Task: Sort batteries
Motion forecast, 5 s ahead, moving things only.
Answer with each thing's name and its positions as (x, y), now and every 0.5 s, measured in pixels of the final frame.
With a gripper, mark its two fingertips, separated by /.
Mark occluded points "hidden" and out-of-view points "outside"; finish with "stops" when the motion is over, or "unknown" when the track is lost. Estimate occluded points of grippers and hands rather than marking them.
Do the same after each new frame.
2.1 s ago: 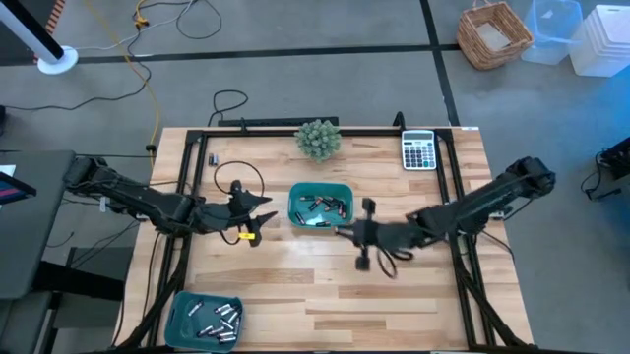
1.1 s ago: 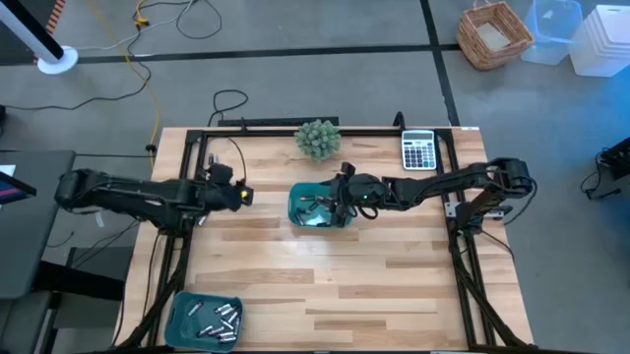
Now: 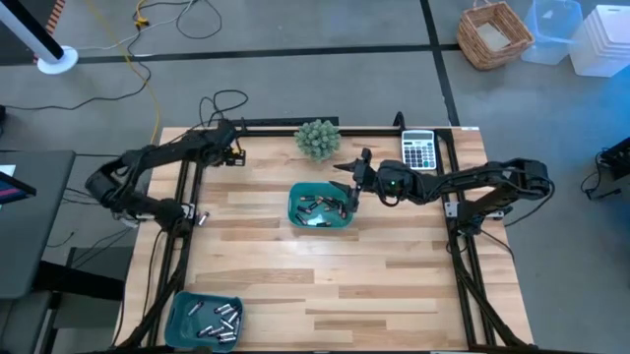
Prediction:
robot's left gripper: (217, 156)/(227, 157) (217, 155)/(227, 157) (213, 156)/(223, 158) (209, 158)/(219, 161) (212, 160)/(222, 163) (217, 152)/(227, 154) (212, 156)/(220, 158) (211, 161)/(221, 164) (214, 159)/(225, 162) (229, 125)/(239, 127) (225, 134)/(233, 134)

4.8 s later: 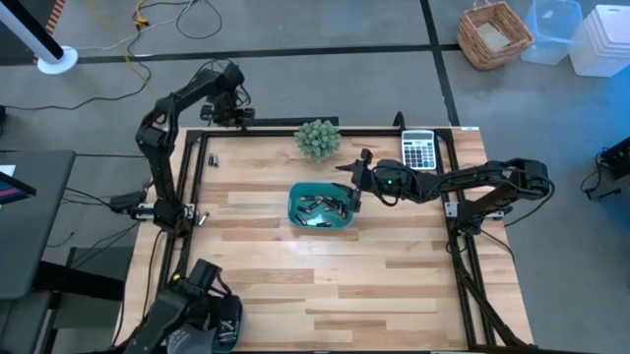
robot's left gripper: (230, 127)/(238, 128) (216, 146)/(224, 148) (230, 139)/(238, 141) (229, 140)/(237, 141) (218, 158)/(226, 159) (224, 153)/(230, 158) (214, 156)/(218, 165) (214, 159)/(218, 172) (211, 158)/(212, 171) stops

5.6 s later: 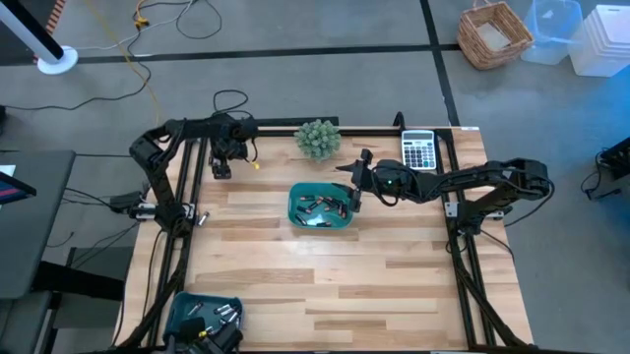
robot's left gripper: (214, 154)/(215, 171) (213, 154)/(214, 171) (210, 154)/(210, 171) (219, 144)/(220, 162) (209, 152)/(209, 168) (214, 151)/(213, 167) (213, 152)/(212, 168) (214, 150)/(213, 164) (216, 160)/(222, 172) (217, 162)/(229, 169) (220, 128)/(234, 136)

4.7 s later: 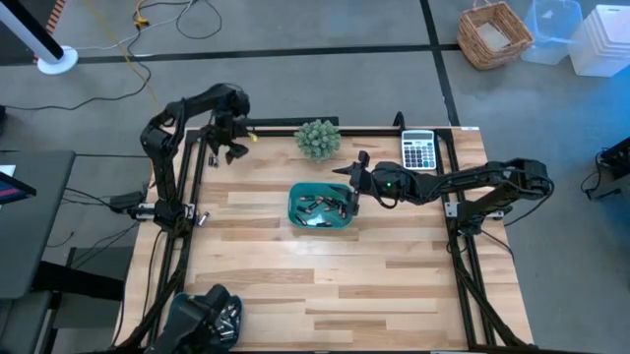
robot's left gripper: (216, 158)/(228, 166) (212, 127)/(227, 133) (214, 134)/(227, 139) (218, 144)/(231, 149) (231, 118)/(244, 125) (222, 142)/(235, 145) (226, 159)/(238, 162) (220, 167)/(232, 168) (217, 172)/(228, 171) stops

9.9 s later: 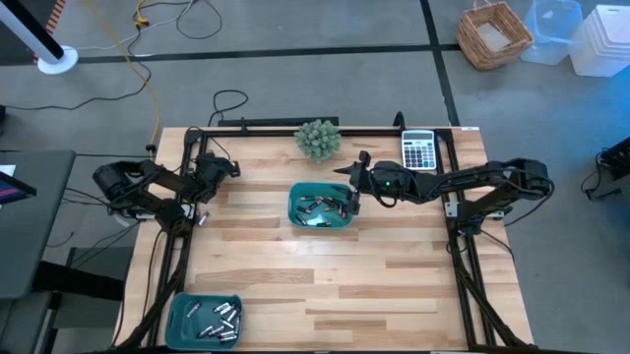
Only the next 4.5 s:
silver battery: hidden hidden hidden (238, 166) (247, 170) (258, 185) (263, 215) (254, 249) (232, 273) (210, 298)
robot's left gripper: (217, 165)/(220, 164) (220, 164)/(224, 164) (228, 166)/(231, 166) (237, 169)/(240, 170) (248, 170)/(251, 172) (258, 184)/(261, 186) (263, 214)/(263, 218) (254, 248)/(252, 252) (234, 277)/(230, 281) (209, 299)/(204, 301)

